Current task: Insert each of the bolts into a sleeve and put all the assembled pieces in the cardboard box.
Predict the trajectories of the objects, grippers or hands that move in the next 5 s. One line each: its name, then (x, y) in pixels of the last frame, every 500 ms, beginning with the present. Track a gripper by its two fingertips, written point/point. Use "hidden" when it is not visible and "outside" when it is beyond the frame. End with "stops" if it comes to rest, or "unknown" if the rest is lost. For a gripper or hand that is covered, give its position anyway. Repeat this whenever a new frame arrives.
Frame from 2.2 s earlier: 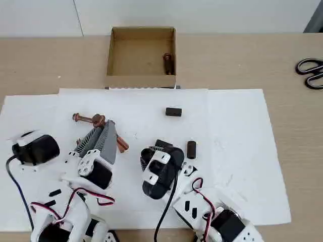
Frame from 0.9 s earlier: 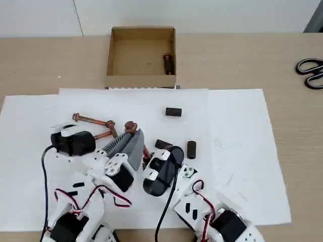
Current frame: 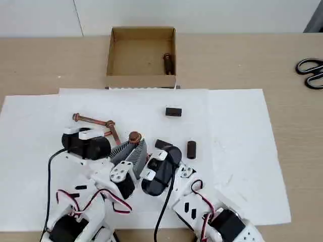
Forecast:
copper bolt: (142, 149) (145, 159) (148, 163) (152, 162) (157, 160) (161, 158) (173, 114) (185, 71) (177, 53) (163, 52) hidden
dark sleeve: (150, 163) hidden hidden hidden hidden (161, 159) (174, 117) (187, 74) hidden hidden hidden
left gripper: (133, 142)/(144, 139) (136, 152)/(148, 150) (138, 157)/(149, 158) (129, 149)/(138, 150) (119, 142)/(128, 142) (109, 134)/(118, 134) (104, 134)/(113, 134) (99, 134)/(108, 134) stops
right gripper: (144, 166)/(154, 156) (144, 166)/(155, 156) (144, 167)/(154, 157) (147, 165)/(158, 155) (151, 163)/(161, 153) (154, 160)/(165, 151) (166, 118)/(178, 111) (179, 76)/(192, 71) (171, 58)/(183, 54) (157, 57)/(170, 54) (157, 60)/(173, 57)

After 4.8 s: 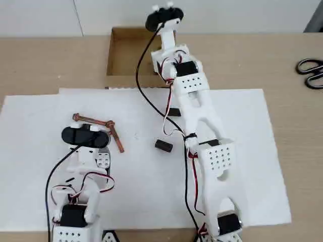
dark sleeve: (191, 150) (191, 150) (191, 150) (191, 150) (191, 150) (191, 150) (191, 150) (191, 150) (192, 150) (191, 146) (200, 122)
right gripper: (155, 57)/(170, 54) (160, 65)/(178, 60) (163, 75)/(180, 71) (171, 95)/(188, 92) (174, 113)/(192, 110) (177, 130)/(195, 127) (179, 147)/(198, 144) (181, 151)/(199, 149) (185, 151)/(198, 149) (185, 145)/(196, 143) (194, 121)/(205, 120)

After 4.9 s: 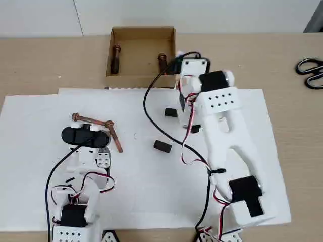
dark sleeve: (194, 125) (223, 112) (230, 112) (239, 115) (247, 118) stops
left gripper: (97, 134)/(105, 134) (88, 133)/(96, 133) (82, 109)/(93, 108) (89, 118)/(102, 115) (95, 127)/(111, 123) (102, 133)/(121, 128) (102, 133)/(120, 128) (103, 133)/(119, 128) (103, 133)/(118, 128) (107, 132)/(119, 129) (111, 132)/(120, 129)
right gripper: (188, 124)/(199, 122) (217, 110)/(229, 110) (224, 109)/(237, 110) (233, 112)/(245, 114) (241, 115)/(253, 117) stops

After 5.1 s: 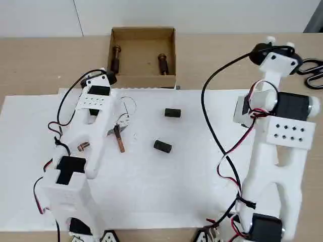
copper bolt: (118, 136) (123, 119) (127, 103) (116, 92) (91, 107) (104, 125) (117, 128) (127, 130) (137, 136) (144, 144) (150, 155)
dark sleeve: (247, 118) (247, 119) (246, 120) (243, 129) hidden (187, 155) (159, 155) (152, 156) stops
left gripper: (112, 132)/(120, 129) (115, 113)/(125, 110) (119, 95)/(129, 91) (105, 79)/(117, 74) (79, 97)/(91, 93) (92, 117)/(103, 112) (105, 122)/(116, 116) (115, 123)/(125, 117) (126, 127)/(137, 123) (134, 136)/(145, 132) (141, 146)/(151, 145)
right gripper: (241, 115)/(253, 117) (239, 117)/(254, 117) (236, 120)/(255, 117) (231, 138)/(250, 133) (214, 163)/(230, 154) (178, 157)/(191, 147) (151, 157)/(163, 146) (144, 158)/(156, 147) stops

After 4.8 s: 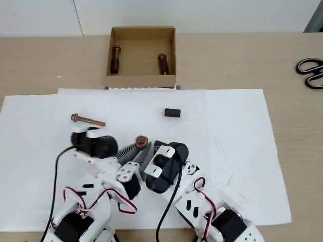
copper bolt: (148, 153) (152, 157) (153, 160) (161, 156) (183, 141) (197, 96) hidden hidden hidden (169, 58) (169, 58)
dark sleeve: (153, 158) (153, 159) (153, 160) (161, 156) (183, 141) hidden hidden hidden hidden hidden hidden
assembled bolt and sleeve: (163, 65) (163, 65) (163, 65) (163, 65) (163, 65) (163, 65) (163, 65) (162, 65) (161, 65) (151, 64) (147, 64)
left gripper: (140, 145)/(151, 142) (142, 147)/(152, 149) (139, 145)/(153, 153) (127, 139)/(142, 149) (104, 133)/(113, 135) (100, 132)/(108, 132) stops
right gripper: (145, 159)/(156, 148) (145, 160)/(157, 149) (145, 162)/(157, 151) (154, 157)/(165, 147) (174, 141)/(187, 133) (188, 98)/(202, 91) (181, 57)/(194, 52) (169, 47)/(182, 42) (163, 53)/(178, 48) (165, 61)/(181, 55) (166, 85)/(182, 79)

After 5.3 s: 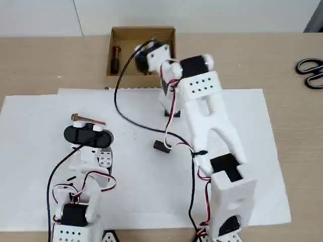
dark sleeve: (163, 146) (163, 146) (163, 146) hidden hidden hidden hidden (180, 133) (192, 122) hidden hidden
left gripper: (100, 132)/(108, 132) (85, 134)/(93, 134) (73, 136)/(81, 135) (71, 137)/(79, 136) (71, 137)/(79, 136) (71, 137)/(79, 136) (71, 137)/(79, 136) (71, 137)/(79, 136) (66, 134)/(75, 133) (58, 117)/(68, 116) (57, 98)/(68, 96)
right gripper: (165, 106)/(180, 99) (159, 141)/(173, 132) (158, 152)/(171, 141) (158, 154)/(169, 141) (157, 153)/(167, 141) (159, 152)/(165, 141) (165, 146)/(171, 135) (173, 138)/(179, 128) (197, 122)/(205, 113) (216, 123)/(227, 117) (223, 131)/(235, 126)

